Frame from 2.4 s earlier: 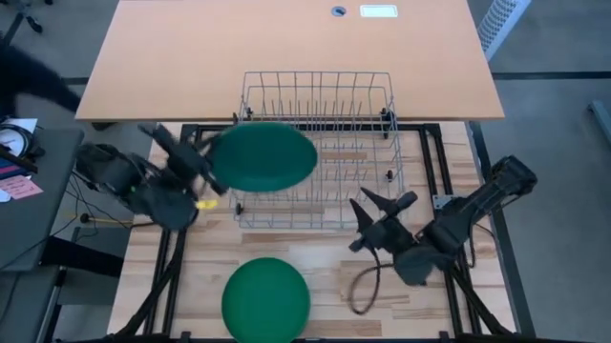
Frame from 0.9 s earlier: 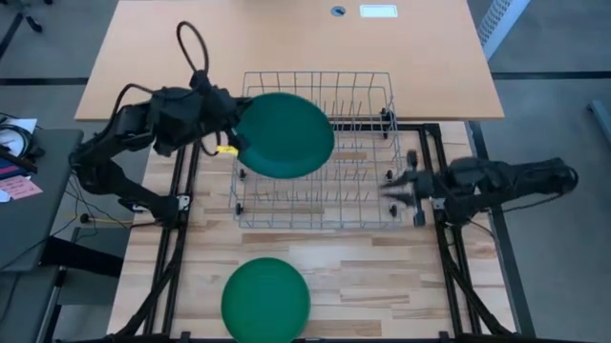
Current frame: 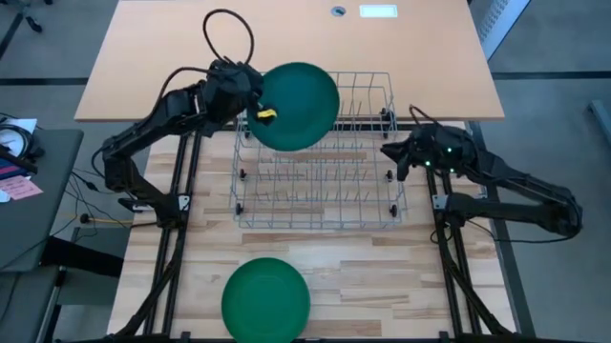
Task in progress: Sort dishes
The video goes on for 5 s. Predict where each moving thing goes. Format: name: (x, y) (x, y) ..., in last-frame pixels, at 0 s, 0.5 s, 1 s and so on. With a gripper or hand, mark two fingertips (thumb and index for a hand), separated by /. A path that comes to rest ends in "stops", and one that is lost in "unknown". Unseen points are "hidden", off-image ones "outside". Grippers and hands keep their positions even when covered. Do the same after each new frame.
green plate: (293, 107) (302, 103) (320, 93) (330, 114) (320, 133) (311, 128) (311, 131) (266, 97) (277, 80) (268, 76) (300, 71)
robot's left gripper: (261, 79)/(261, 79) (264, 82)/(264, 82) (279, 75)/(279, 75) (291, 92)/(291, 92) (287, 110)/(287, 110) (277, 99)/(277, 99) (284, 110)/(284, 110) (292, 86)/(292, 86) (316, 83)/(316, 83) (318, 83)/(318, 83) (354, 86)/(354, 86)
robot's right gripper: (378, 149)/(380, 146) (374, 157)/(373, 155) (386, 167)/(385, 164) (381, 168)/(381, 168) (380, 160)/(381, 161) (378, 155)/(379, 155) (376, 161)/(377, 161) stops

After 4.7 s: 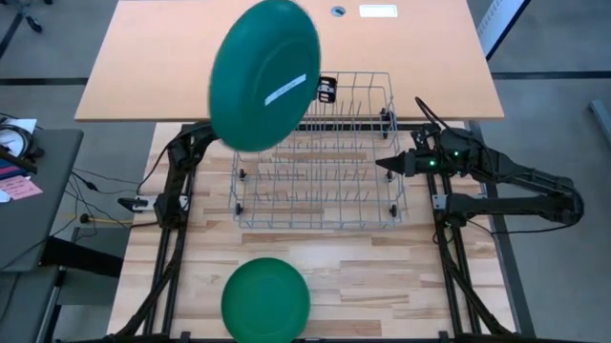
green plate: (264, 74) (315, 76) (342, 87) (334, 95) (339, 109) (340, 114) (344, 121) (348, 122) (402, 144) (489, 183) (501, 160)
robot's left gripper: (323, 77)/(323, 77) (350, 87)/(350, 87) (294, 65)/(294, 65) (299, 74)/(299, 74) (303, 85)/(303, 85) (305, 88)/(305, 89) (312, 100)/(319, 105) (290, 103)/(301, 109) (253, 90)/(266, 92) (268, 98)/(279, 100) (276, 114)/(285, 118)
robot's right gripper: (375, 162)/(376, 162) (377, 167)/(377, 167) (392, 133)/(391, 133) (386, 117)/(385, 119) (371, 121)/(373, 123) (370, 127)/(371, 128) (371, 133)/(371, 134) (378, 128)/(379, 129) (378, 121)/(377, 121) (440, 141)/(439, 140) (426, 164)/(425, 163)

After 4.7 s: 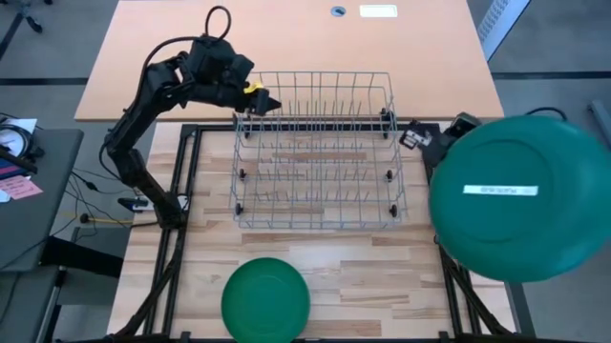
green plate: (523, 198) (486, 135) (449, 72) (424, 72) (401, 88) (378, 105) (415, 71) (403, 81) (390, 91) (382, 95) (379, 95)
robot's left gripper: (272, 104)/(282, 107) (276, 113)/(285, 119) (275, 113)/(285, 119) (273, 114)/(283, 120) (275, 116)/(283, 123) (286, 102)/(292, 110) (320, 66)/(328, 72) (334, 80)/(345, 86) (338, 86)/(350, 90) (336, 86)/(338, 87) (332, 85)/(333, 85)
robot's right gripper: (443, 156)/(442, 155) (427, 159)/(426, 158) (404, 97)/(402, 96) (403, 93)/(403, 93) (405, 113)/(405, 113) (403, 117)/(403, 116) (428, 95)/(429, 95) (426, 98)/(426, 98) (413, 105)/(413, 105) (411, 108)/(412, 108) (409, 109)/(411, 108)

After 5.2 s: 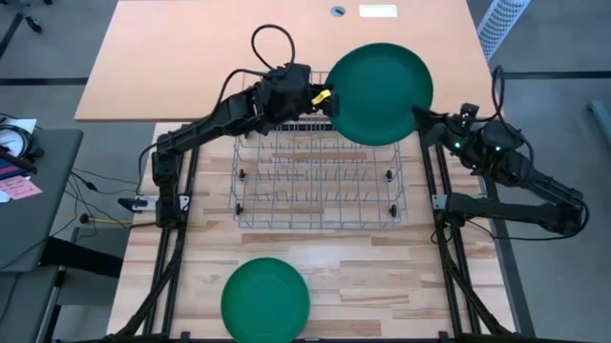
green plate: (379, 94) (366, 79) (354, 63) (341, 68) (337, 71) (343, 52) (345, 40) (347, 31) (347, 36) (348, 41) (353, 41)
hand on the left: outside outside outside (284, 341)/(291, 334) (288, 336)/(297, 317) (305, 320)/(312, 291) (311, 307)/(316, 281) (315, 299)/(319, 274) (314, 311)/(322, 277) (308, 320)/(318, 278) (276, 315)/(288, 275)
robot's left gripper: (330, 82)/(330, 82) (320, 66)/(320, 66) (311, 44)/(311, 44) (314, 46)/(314, 46) (310, 38)/(310, 38) (329, 30)/(329, 30) (327, 20)/(327, 20) (323, 19)/(323, 19) (327, 22)/(327, 22) (326, 32)/(325, 33) (305, 32)/(303, 32)
robot's right gripper: (412, 106)/(416, 105) (417, 101)/(419, 100) (420, 76)/(420, 74) (388, 61)/(390, 58) (385, 57)/(388, 55) (387, 54)/(392, 48) (378, 52)/(393, 43) (369, 53)/(388, 45) (366, 50)/(376, 46) (373, 47)/(380, 45) (387, 42)/(390, 42)

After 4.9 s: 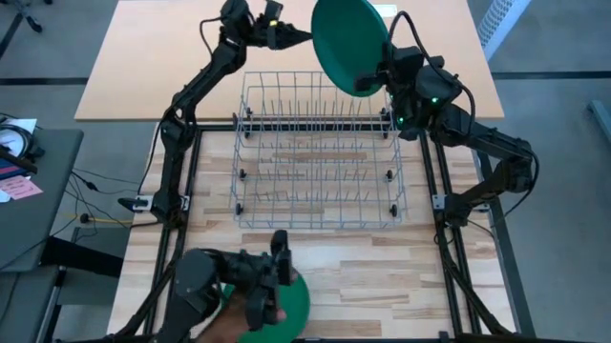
green plate: (350, 43) (366, 33) (391, 21) (393, 14) (427, 44) (396, 73) (375, 84) (372, 86) (368, 89) (365, 90) (361, 85)
hand on the left: (284, 315)/(295, 275) (246, 313)/(260, 273) (202, 330)/(221, 296) (187, 341)/(194, 324) (186, 341)/(193, 329) (187, 340)/(194, 318) (188, 338)/(195, 315) outside outside outside outside
robot's left gripper: (311, 34)/(309, 34) (284, 9)/(282, 9) outside/(260, 2) (250, 26)/(251, 28) (250, 28)/(251, 31) (249, 23)/(251, 26) (248, 21)/(251, 24) (253, 25)/(255, 28) (252, 33)/(255, 37) (240, 86)/(245, 89) (247, 99)/(252, 102)
robot's right gripper: (384, 44)/(389, 44) (408, 28)/(410, 28) (414, 18)/(416, 18) (422, 16)/(424, 15) (459, 45)/(461, 46) (426, 75)/(428, 76) (402, 71)/(404, 71) (398, 71)/(400, 71) (392, 74)/(394, 74) (388, 77)/(389, 77) (388, 71)/(390, 71)

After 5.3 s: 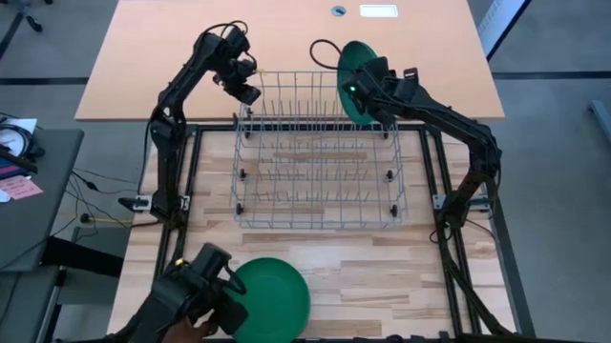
green plate: (359, 83) (361, 86) (364, 86) (331, 94) (312, 93) (308, 89) (305, 86) (299, 83) (297, 66) (300, 54) (303, 44)
hand on the left: (212, 330)/(223, 309) (210, 331)/(220, 309) (225, 335)/(235, 315) (240, 338)/(249, 312) (232, 333)/(242, 306) (231, 334)/(242, 305) (226, 337)/(236, 308) (220, 338)/(230, 307) (216, 338)/(227, 310) (221, 340)/(231, 314) (232, 330)/(234, 305)
robot's left gripper: (243, 102)/(248, 105) (236, 96)/(242, 99) (266, 81)/(271, 83) (288, 76)/(293, 79) (272, 71)/(279, 75) (277, 71)/(279, 73) (277, 67)/(277, 67) (267, 62)/(267, 62) (262, 48)/(262, 48) (266, 37)/(266, 37) (271, 33)/(271, 33)
robot's right gripper: (382, 69)/(384, 69) (384, 69)/(387, 69) (386, 71)/(388, 70) (351, 76)/(353, 76) (335, 72)/(337, 72) (334, 69)/(336, 68) (333, 68)/(335, 67) (331, 71)/(337, 68) (338, 52)/(349, 47) outside outside

